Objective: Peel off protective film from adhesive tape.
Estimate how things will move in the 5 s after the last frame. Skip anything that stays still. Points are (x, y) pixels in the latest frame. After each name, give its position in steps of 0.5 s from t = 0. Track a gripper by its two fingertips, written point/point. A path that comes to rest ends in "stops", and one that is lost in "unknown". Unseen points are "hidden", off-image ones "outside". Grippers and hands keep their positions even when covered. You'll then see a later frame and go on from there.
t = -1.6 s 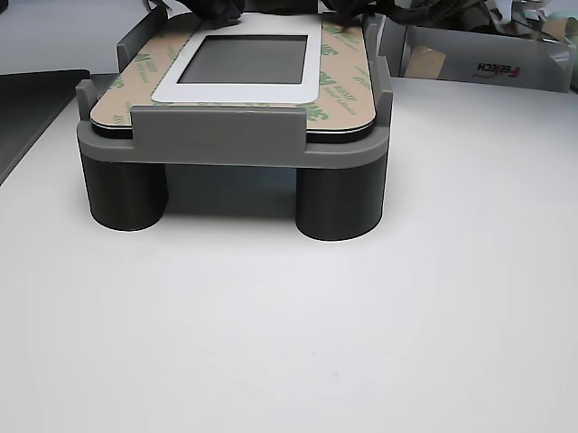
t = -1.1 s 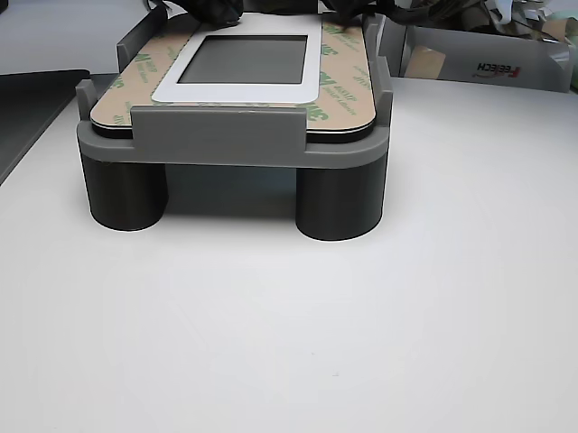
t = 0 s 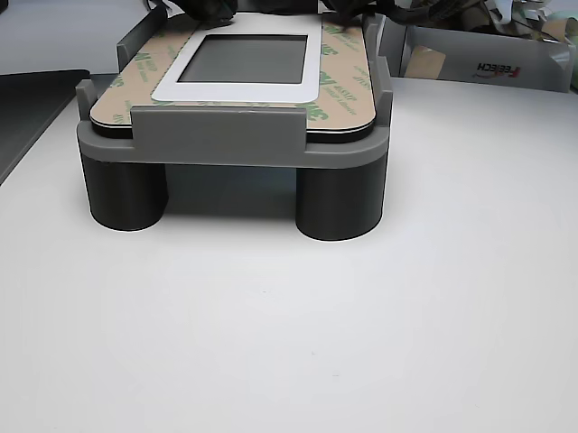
left gripper: (208, 22)/(227, 21) (212, 23)/(231, 22) (215, 24)/(235, 23) (214, 24)/(234, 23) (207, 23)/(226, 22) (203, 23)/(222, 21) (200, 21)/(218, 20) (195, 15)/(215, 15) (193, 16)/(212, 15) (193, 21)/(213, 20) (194, 27)/(214, 24)

